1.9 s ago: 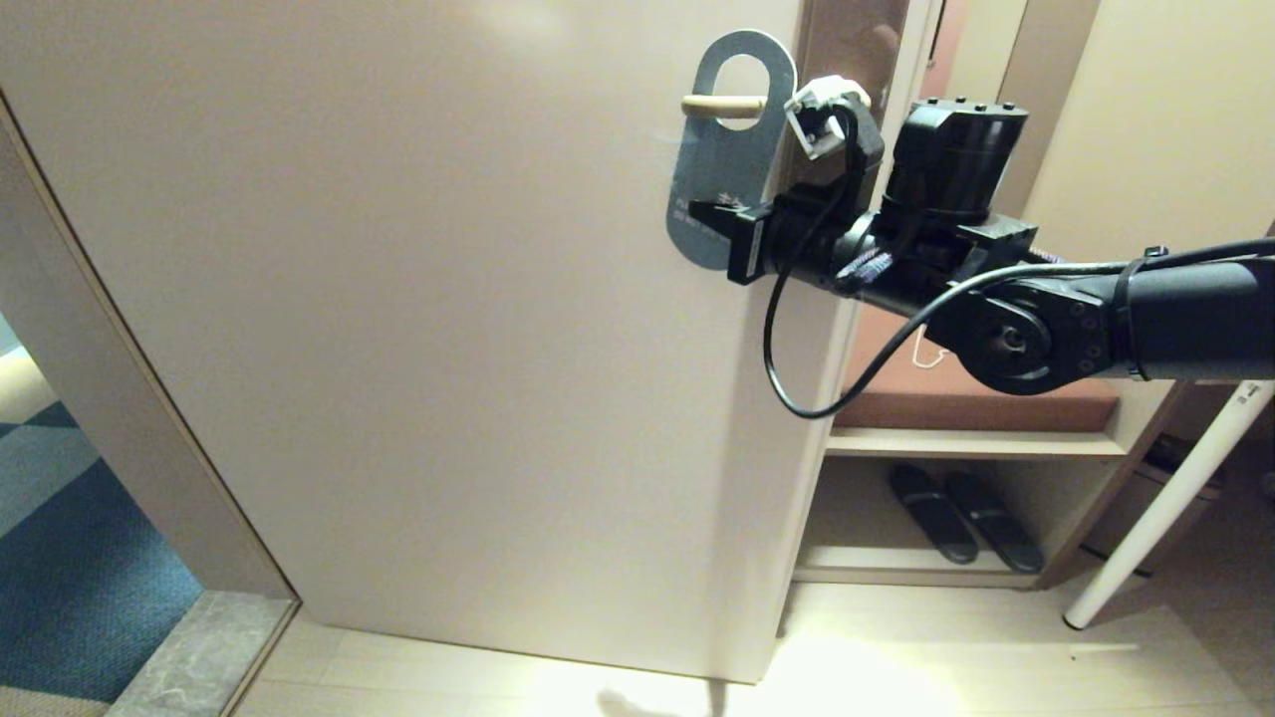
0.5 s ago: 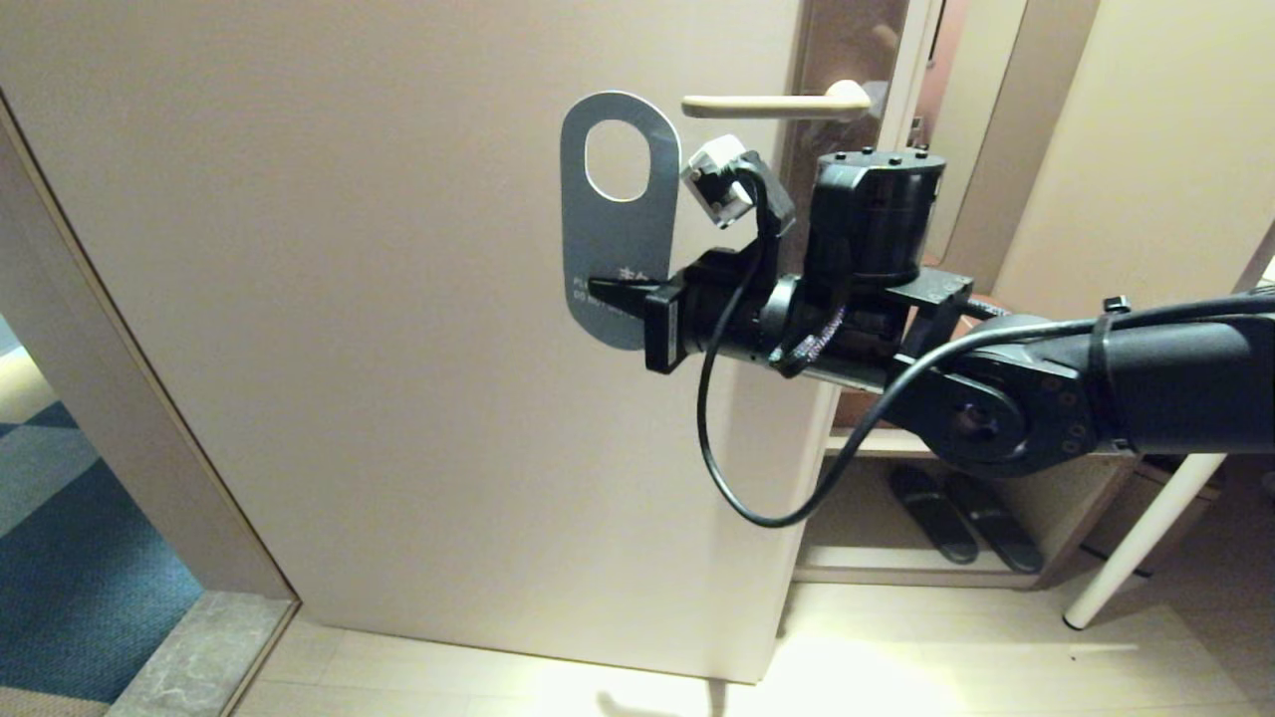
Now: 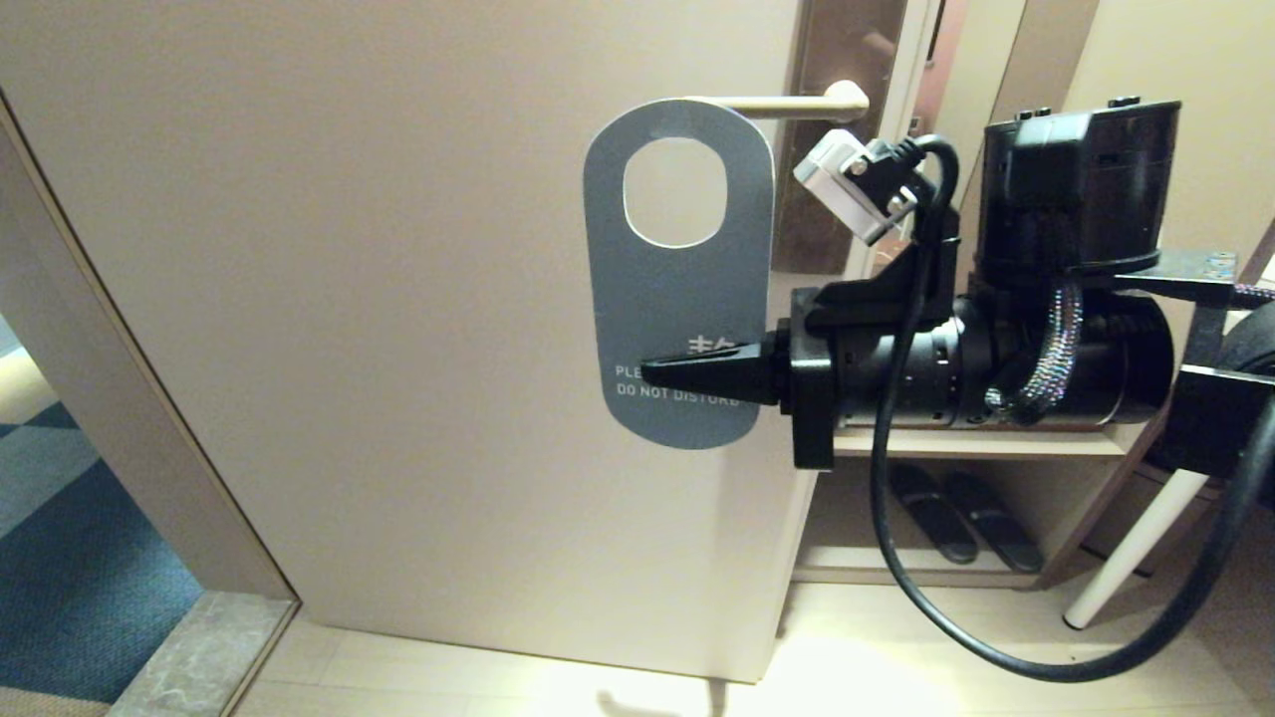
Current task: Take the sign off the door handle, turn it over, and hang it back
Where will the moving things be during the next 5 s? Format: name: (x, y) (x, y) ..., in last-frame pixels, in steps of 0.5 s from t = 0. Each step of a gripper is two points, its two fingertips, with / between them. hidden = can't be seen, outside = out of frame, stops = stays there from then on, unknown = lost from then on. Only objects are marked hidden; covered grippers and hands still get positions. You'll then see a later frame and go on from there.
blue and white door hanger sign: (677, 279) (717, 255) (725, 265) (731, 278) (745, 261) (742, 245) (739, 229) (729, 247) (719, 248) (713, 241) (707, 230)
robot's left gripper: outside outside outside outside (64, 498)/(66, 500) (321, 488)/(321, 491) (447, 436)/(448, 457) (508, 426)/(519, 500) (560, 398)/(577, 481) (595, 404)/(619, 492) (616, 382)/(647, 467)
robot's right gripper: (640, 360)/(642, 358) (664, 348)/(666, 346) (686, 361)/(687, 358) (681, 366)/(683, 363) (693, 349)/(694, 346) (696, 342)/(698, 340) (685, 317)/(686, 315) (678, 332)/(679, 330) (669, 339)/(670, 337) (660, 336)/(661, 334) (655, 329)/(656, 327)

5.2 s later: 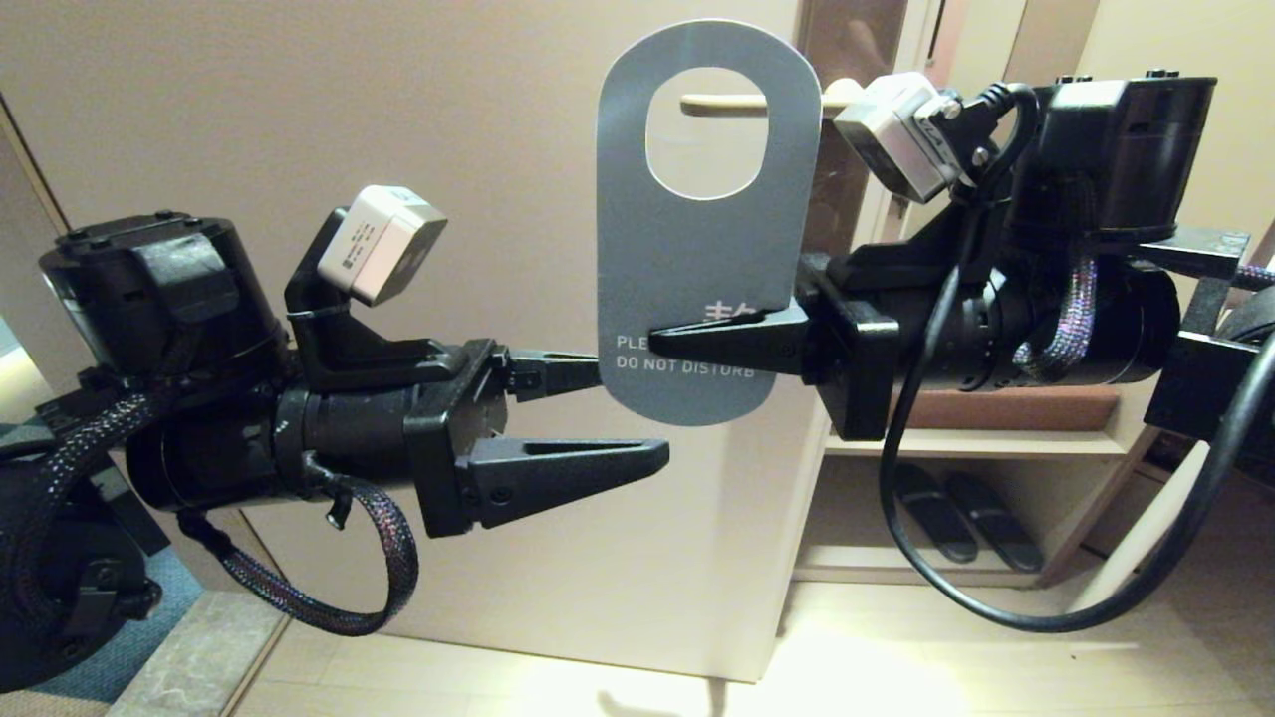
blue and white door hanger sign: (703, 227) (669, 235) (659, 237) (652, 243) (648, 249) (646, 253) stops
robot's left gripper: (630, 375)/(664, 460) (653, 384)/(691, 473) (674, 394)/(717, 487) (683, 384)/(728, 470) (701, 398)/(751, 493) (703, 399)/(753, 493) (705, 383)/(756, 479) (709, 388)/(759, 482) (698, 383)/(746, 469) (680, 374)/(725, 451) (673, 378)/(716, 455)
robot's right gripper: (645, 333)/(646, 331) (614, 349)/(614, 346) (606, 350)/(607, 347) (598, 359)/(598, 357) (597, 361)/(597, 359) (596, 367)/(597, 364) (597, 372)/(598, 369) (595, 361)/(596, 358) (596, 366)/(597, 363) (601, 362)/(602, 360) (605, 355)/(606, 352)

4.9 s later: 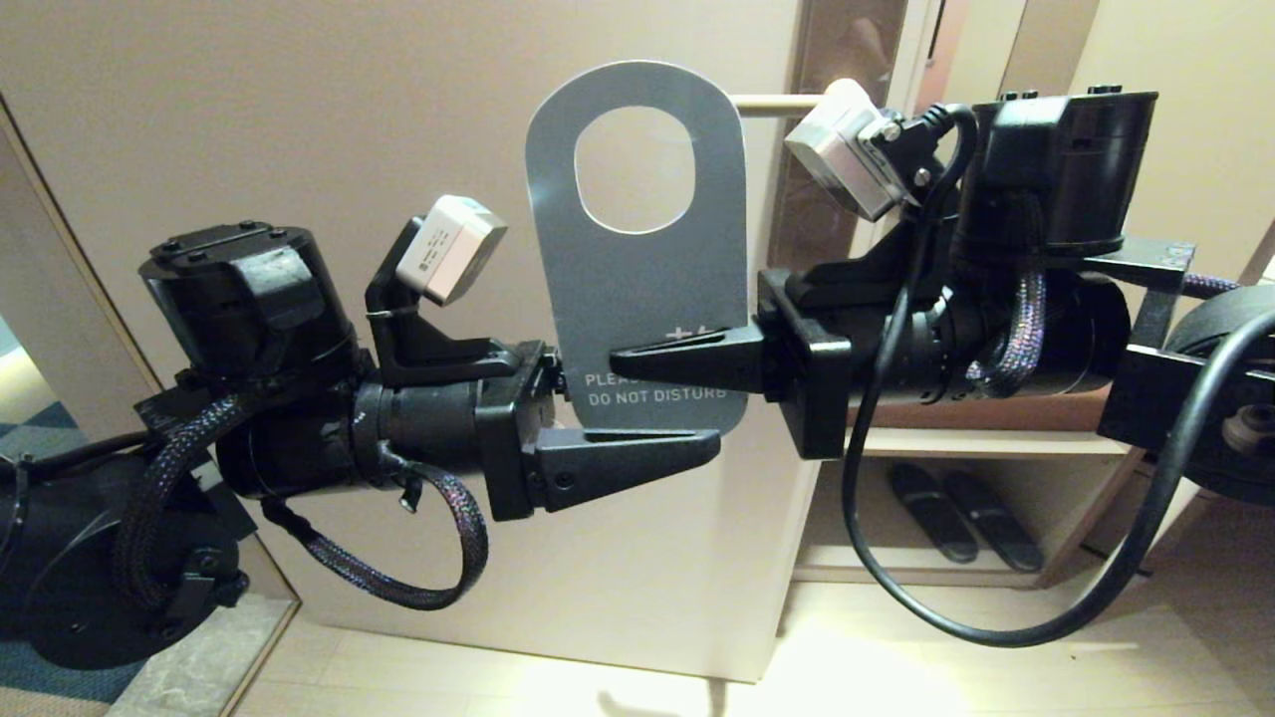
robot's left gripper: (673, 377)/(716, 454) (675, 380)/(718, 458) (675, 380)/(718, 458) (682, 395)/(704, 435) (691, 407)/(692, 409) (682, 394)/(697, 421) (669, 392)/(698, 448) (665, 389)/(700, 457) (666, 384)/(703, 456) (675, 395)/(695, 431) (686, 414)/(687, 416)
robot's right gripper: (606, 355)/(607, 352) (598, 345)/(599, 342) (595, 343)/(596, 340) (592, 345)/(593, 342) (591, 343)/(592, 340) (592, 344)/(593, 342) (592, 346)/(593, 343) (592, 344)/(593, 341) (590, 346)/(591, 343) (590, 347)/(591, 345) (584, 334)/(585, 332)

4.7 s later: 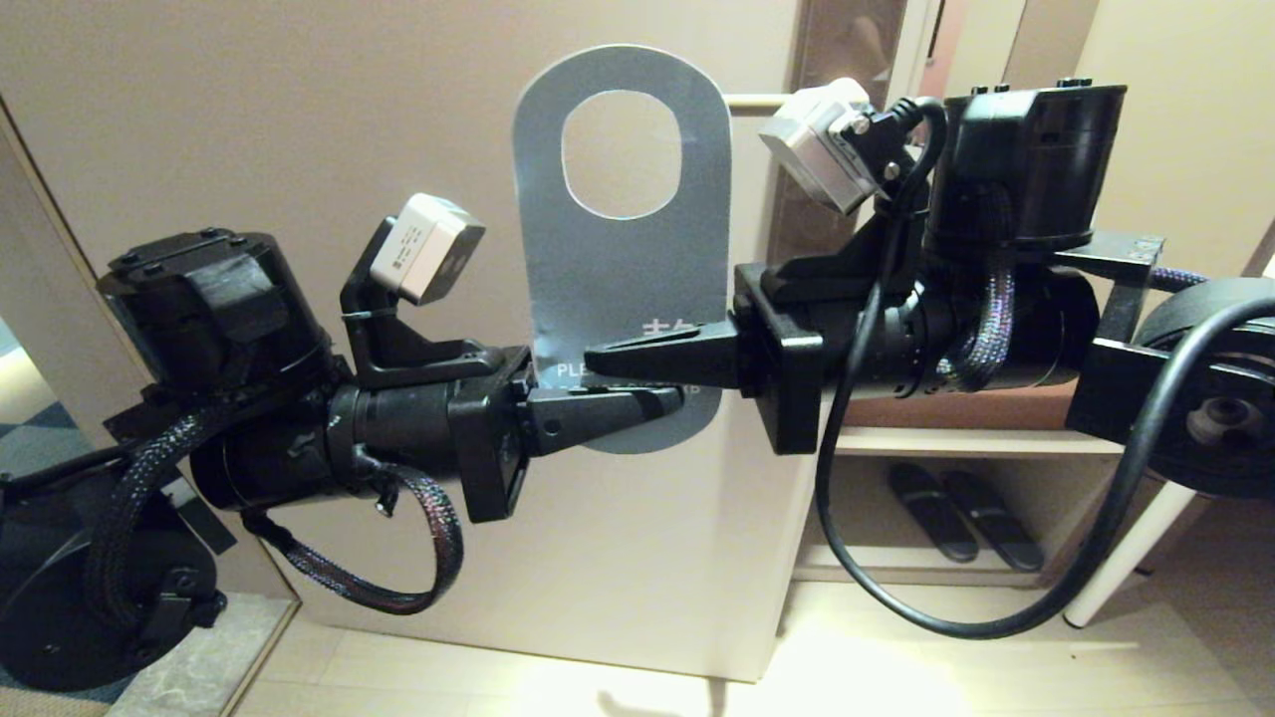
blue and white door hanger sign: (622, 253) (611, 254) (610, 259) (581, 277) (515, 309) (337, 406) (141, 514) (8, 522) (39, 456) (88, 404) (151, 253)
robot's left gripper: (683, 411)/(686, 415) (686, 415)/(687, 417) (686, 416)/(687, 418) (671, 436)/(672, 438) (606, 473)/(607, 476) (507, 579)/(506, 584) (367, 700)/(364, 709) (249, 692)/(247, 700) (242, 587)/(243, 590) (255, 523)/(257, 525) (300, 378)/(302, 379)
robot's right gripper: (588, 348)/(589, 345) (583, 332)/(584, 329) (575, 352)/(593, 312) (619, 338)/(642, 282) (741, 274)/(800, 246) (893, 276)/(981, 266) (1058, 383)/(1097, 381) (1176, 537)/(1178, 537) (1220, 650)/(1222, 650) outside outside

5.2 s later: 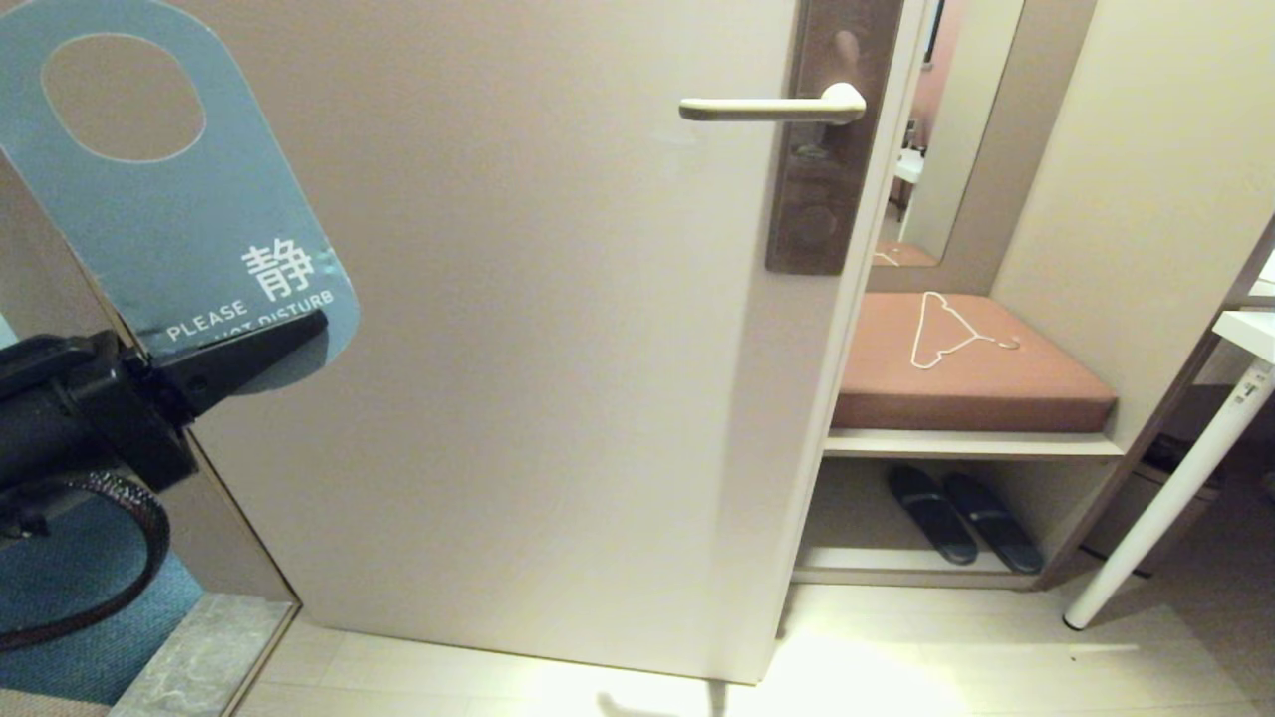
blue and white door hanger sign: (181, 195) (226, 132) (279, 149) (335, 171) (427, 164) (519, 157) (594, 159) (638, 168) (661, 157) (670, 157) (685, 162)
robot's left gripper: (319, 328)/(320, 329) (350, 262)/(351, 262) (359, 252)/(361, 252) (410, 273)/(412, 273) (500, 259)/(503, 259) (576, 237)/(578, 238) (621, 245)/(623, 245) (663, 253)/(666, 253) (689, 245)/(692, 245) stops

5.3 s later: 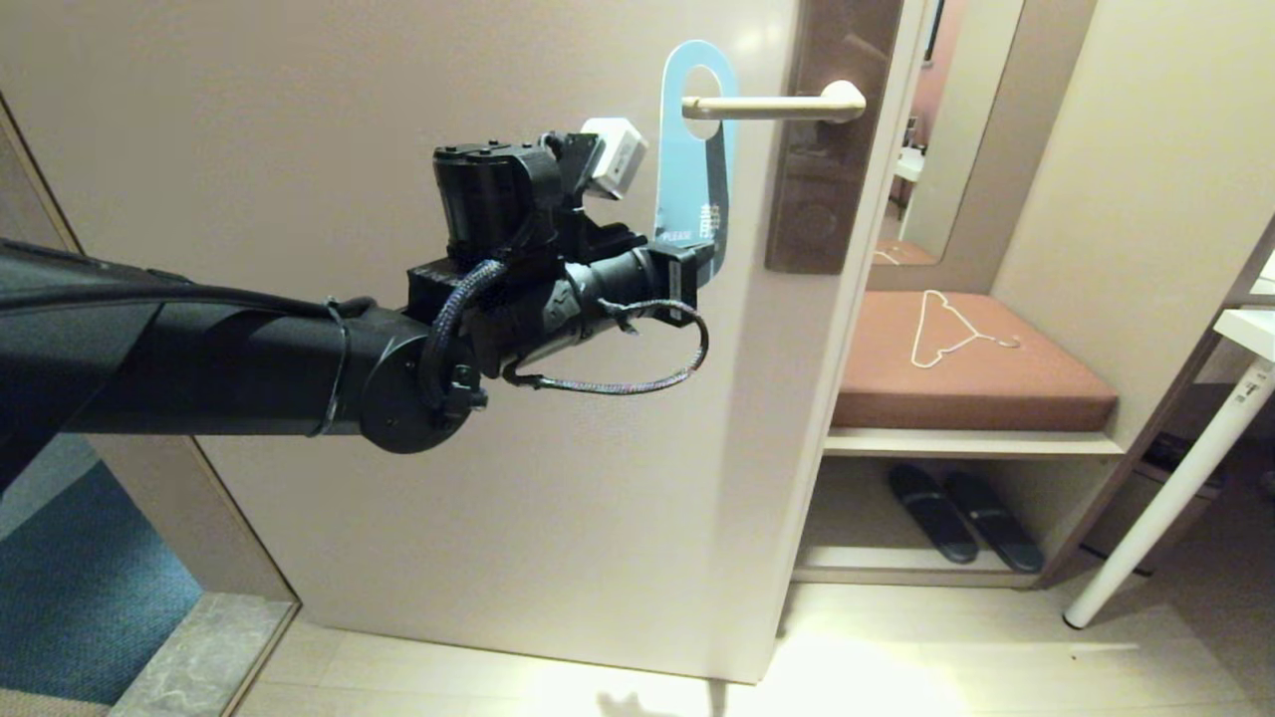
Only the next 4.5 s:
blue and white door hanger sign: (693, 165) (696, 177) (689, 195) (734, 191) (746, 191) (759, 191) (773, 191) stops
robot's left gripper: (707, 252)/(710, 252) (696, 261)/(699, 262) (694, 277)/(697, 278) (727, 271)/(730, 271) (741, 264)/(744, 265) (755, 271)/(758, 272) (754, 263)/(787, 273) (750, 260)/(834, 287) (729, 295)/(839, 330) (687, 294)/(800, 329)

